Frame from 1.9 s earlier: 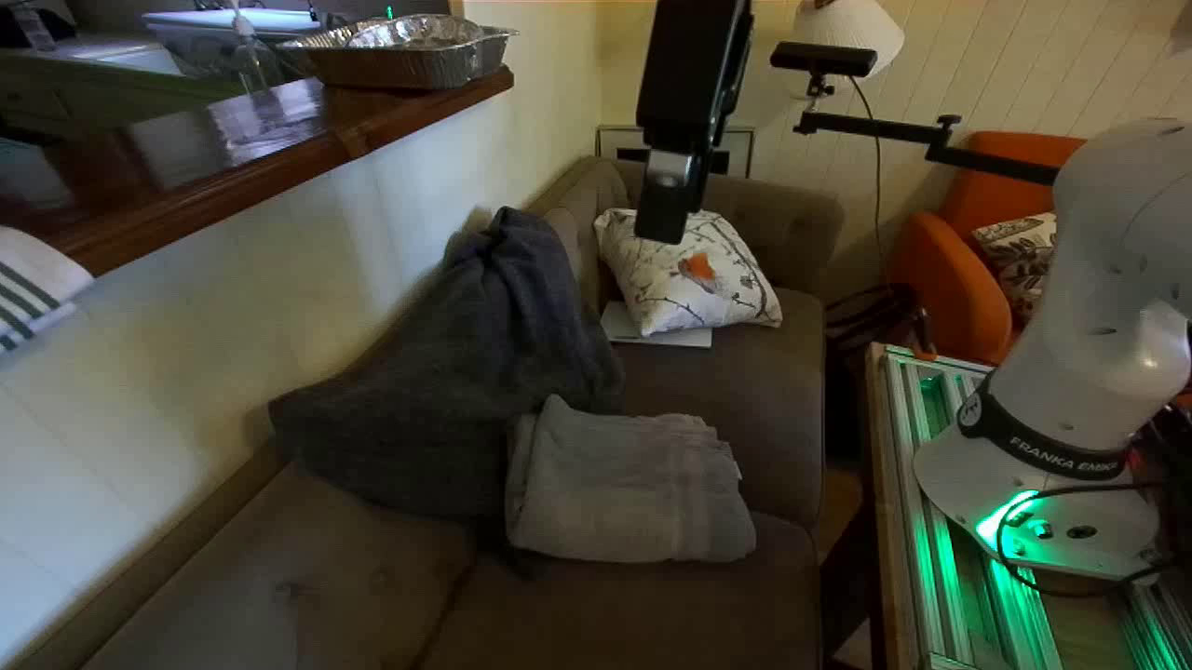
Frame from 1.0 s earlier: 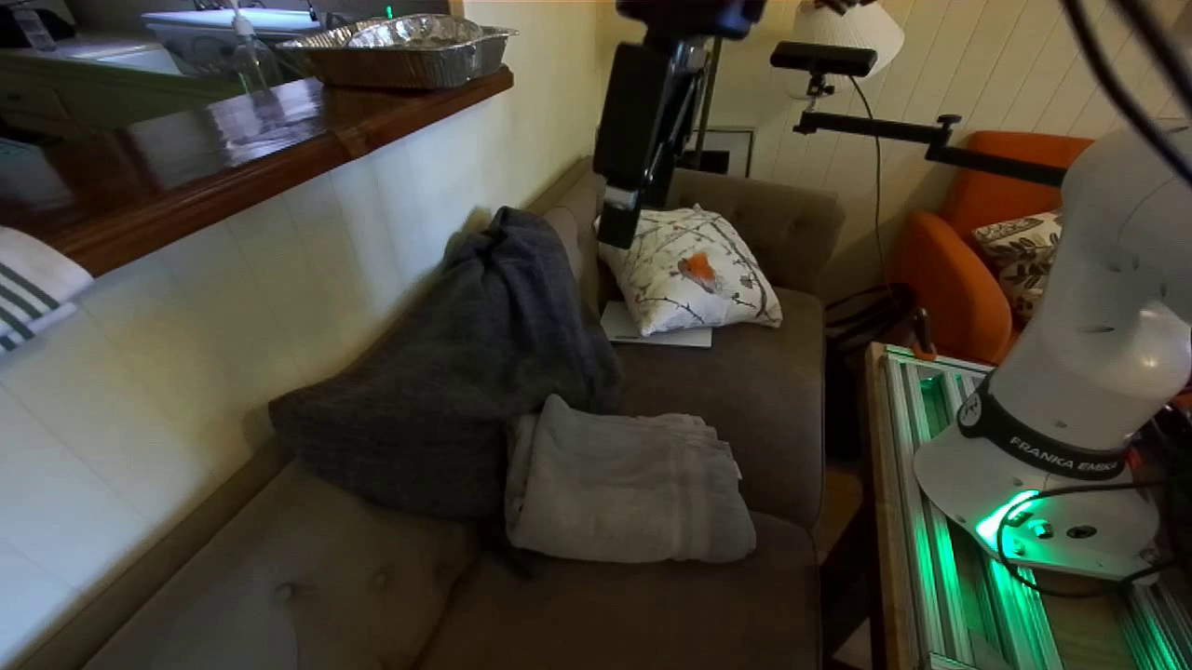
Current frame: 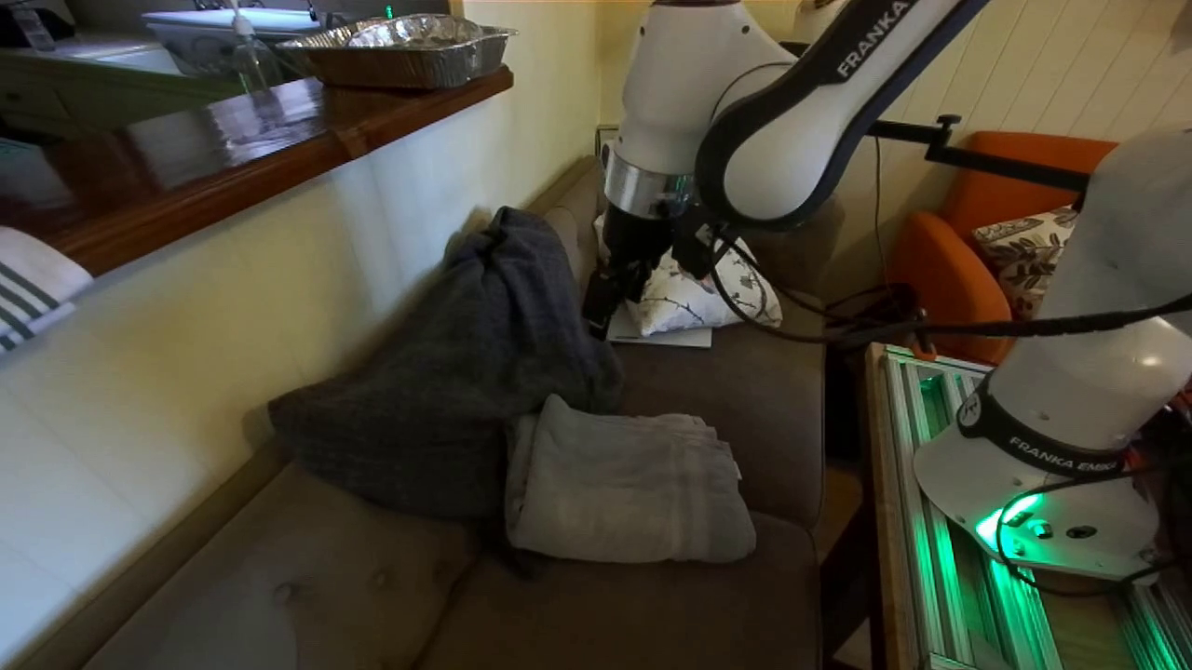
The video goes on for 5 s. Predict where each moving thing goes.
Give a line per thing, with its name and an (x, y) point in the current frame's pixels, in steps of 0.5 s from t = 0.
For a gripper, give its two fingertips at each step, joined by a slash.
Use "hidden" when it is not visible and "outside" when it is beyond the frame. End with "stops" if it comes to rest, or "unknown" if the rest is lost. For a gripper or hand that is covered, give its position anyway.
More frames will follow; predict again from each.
gripper: (629, 300)/(597, 334) (627, 305)/(594, 339) (616, 295)/(590, 328) (580, 345)/(565, 381) (566, 378)/(557, 413) (563, 387)/(556, 419) (552, 392)/(544, 418) (556, 409)/(553, 419) (568, 416)/(567, 418) (549, 429)/(547, 431) (554, 435)/(552, 437)

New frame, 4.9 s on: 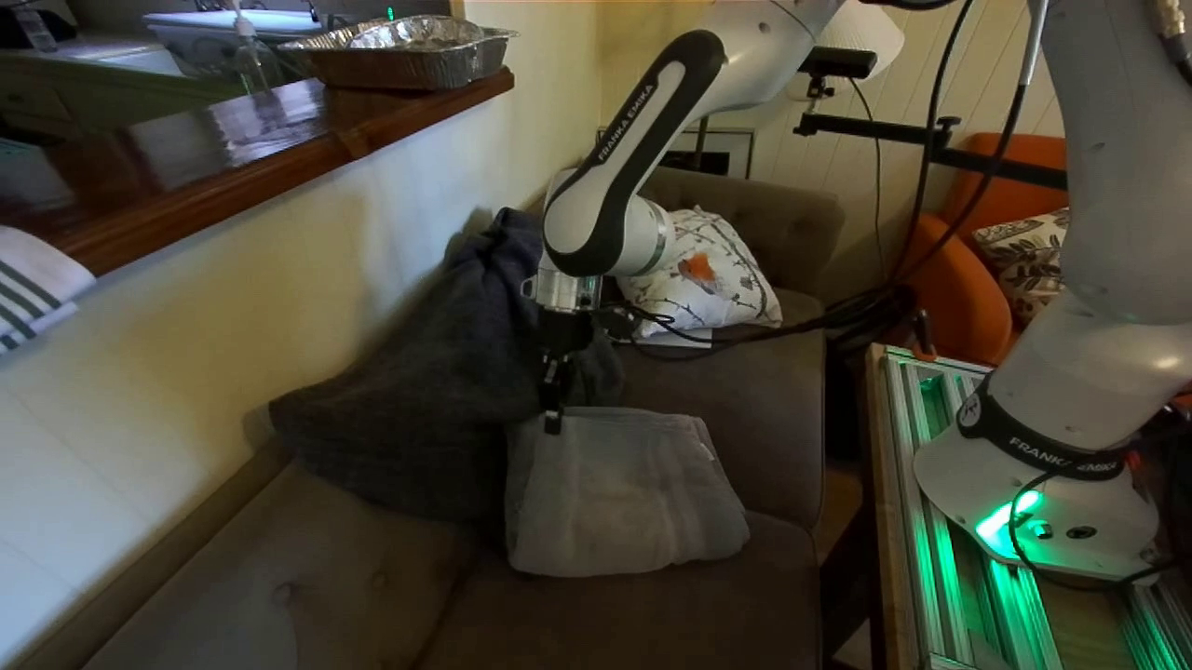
light grey towel: (620, 493) (619, 505) (619, 516) (618, 529) (617, 544) stops
gripper: (555, 430)/(554, 431) (537, 511)/(536, 512) (524, 583)/(523, 584) (539, 635)/(538, 636) outside outside outside (631, 591)/(619, 634) (626, 559)/(612, 604) (632, 451)/(623, 491) (610, 438)/(599, 483)

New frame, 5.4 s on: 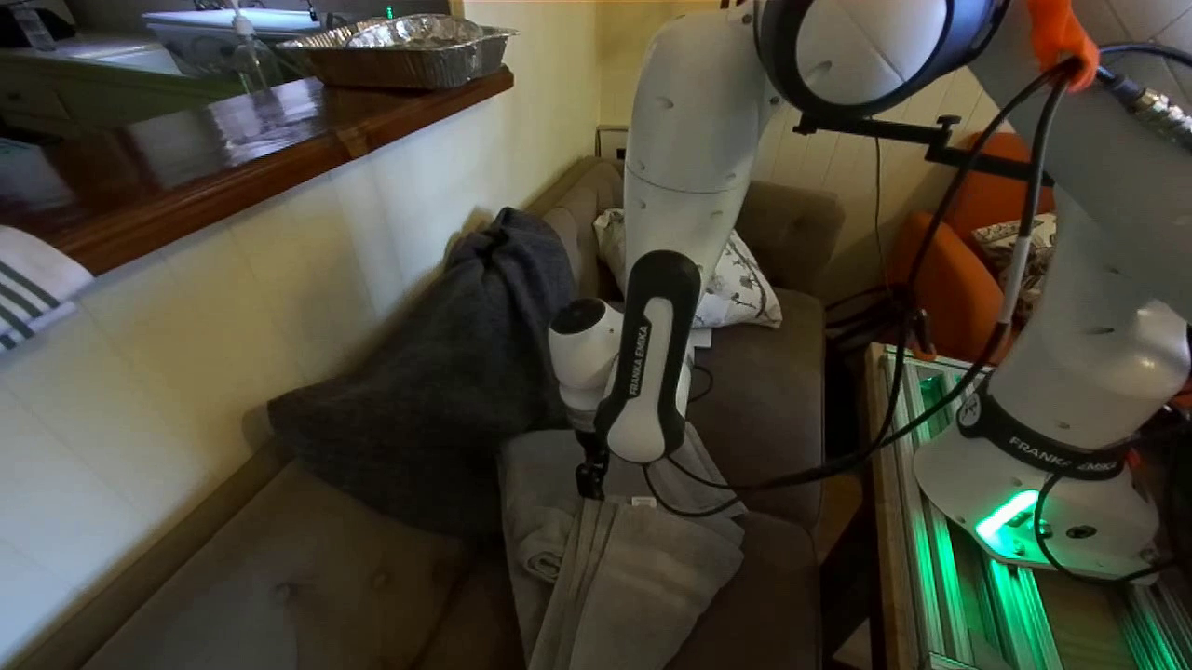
light grey towel: (617, 549) (617, 549) (617, 549) (618, 551) (627, 558) (637, 566) (643, 572) stops
gripper: (616, 452)/(598, 494) (606, 467)/(583, 505) (606, 494)/(590, 519) (597, 518)/(593, 523) (632, 563)/(631, 566) (748, 624)/(748, 627) (753, 620)/(750, 636) (671, 541)/(660, 578) (580, 504)/(558, 552) (561, 481)/(527, 529) (554, 491)/(518, 538)

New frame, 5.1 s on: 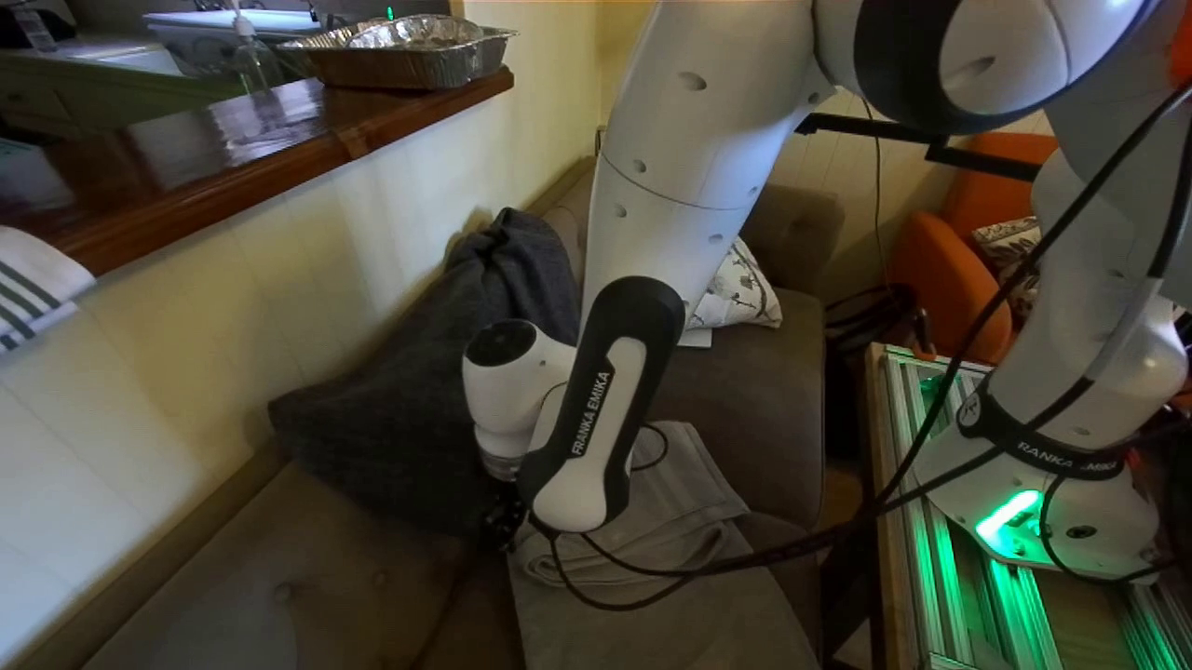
light grey towel: (644, 573) (644, 573) (644, 573) (644, 573) (644, 573) (644, 570) (645, 563) (647, 546) (650, 533) (650, 515) (643, 491)
gripper: (549, 497)/(511, 544) (536, 521)/(493, 565) (559, 531)/(519, 571) (553, 549)/(535, 565) (547, 540)/(541, 545) (574, 459)/(568, 464) (584, 441)/(579, 446) (623, 326)/(618, 329) (626, 321)/(620, 324) (628, 284)/(623, 286) (627, 240)/(622, 242)

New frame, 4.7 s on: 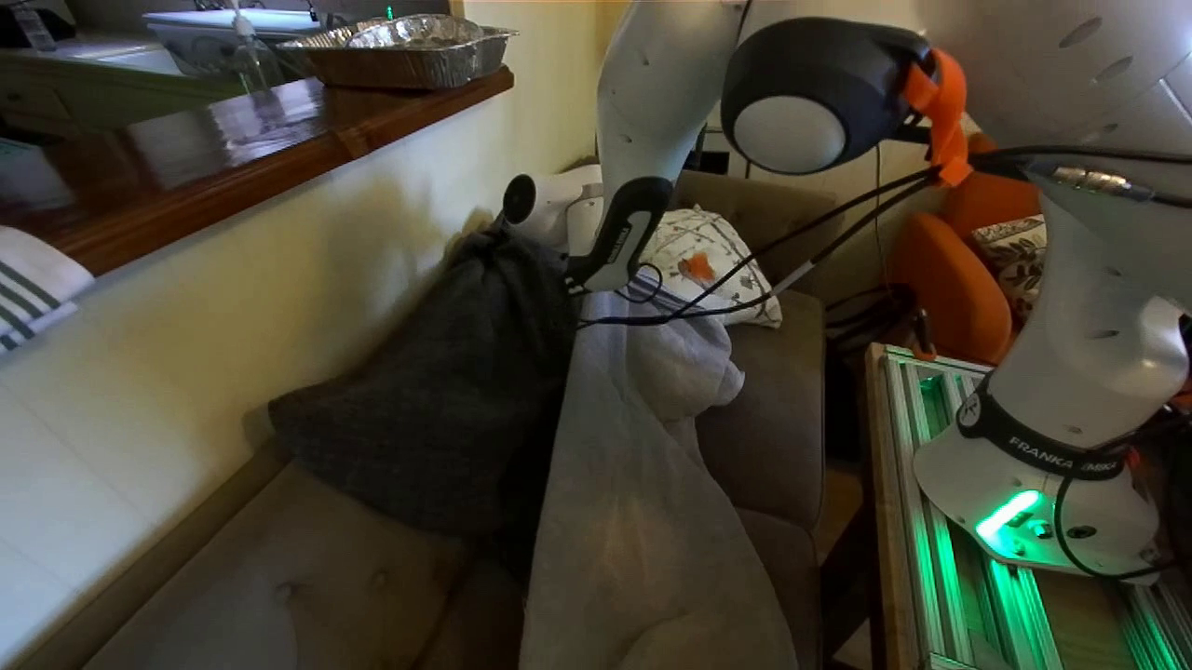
gripper: (627, 256)/(622, 257) (628, 239)/(624, 240) (629, 218)/(609, 220) (662, 232)/(626, 235) (714, 295)/(676, 295) (729, 324)/(690, 323) (711, 368)/(672, 365) (712, 415)/(671, 410) (708, 414)/(666, 409) (705, 432)/(663, 421) (710, 431)/(668, 420)

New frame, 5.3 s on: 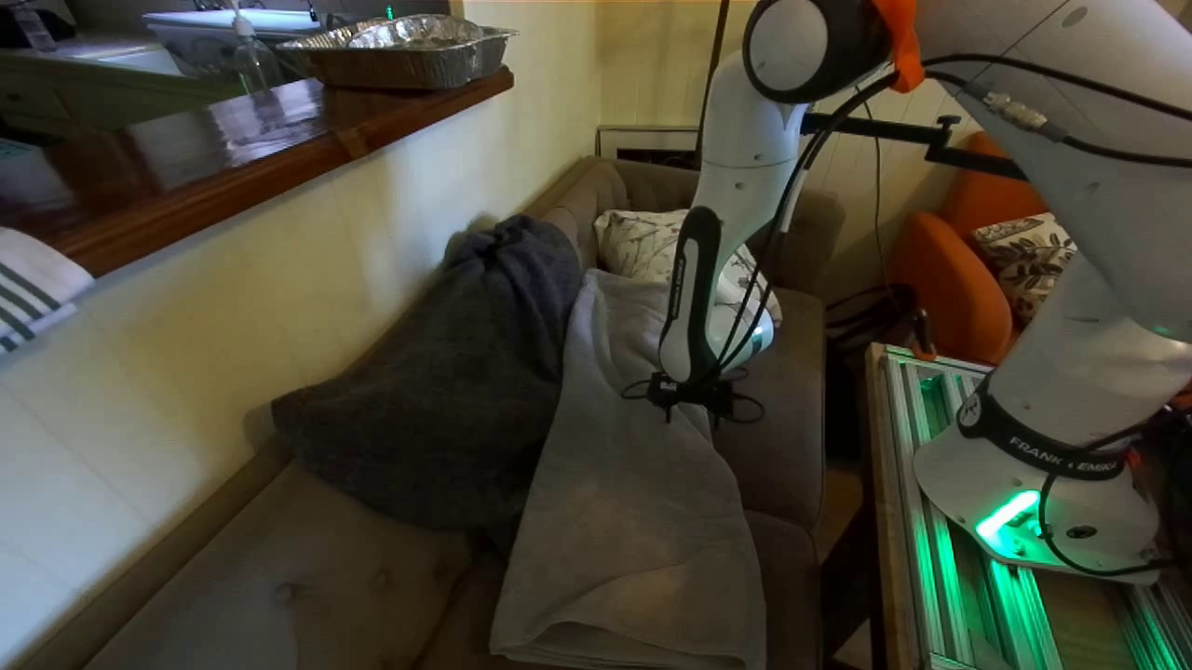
gripper: (714, 425)/(671, 419) (713, 440)/(669, 434) (712, 439)/(669, 434) (707, 435)/(667, 433) (699, 441)/(675, 440) (686, 441)/(677, 441) (688, 431)/(680, 431) (670, 406)/(661, 405) (667, 400)/(658, 399) (694, 429)/(685, 429) (710, 422)/(683, 419)

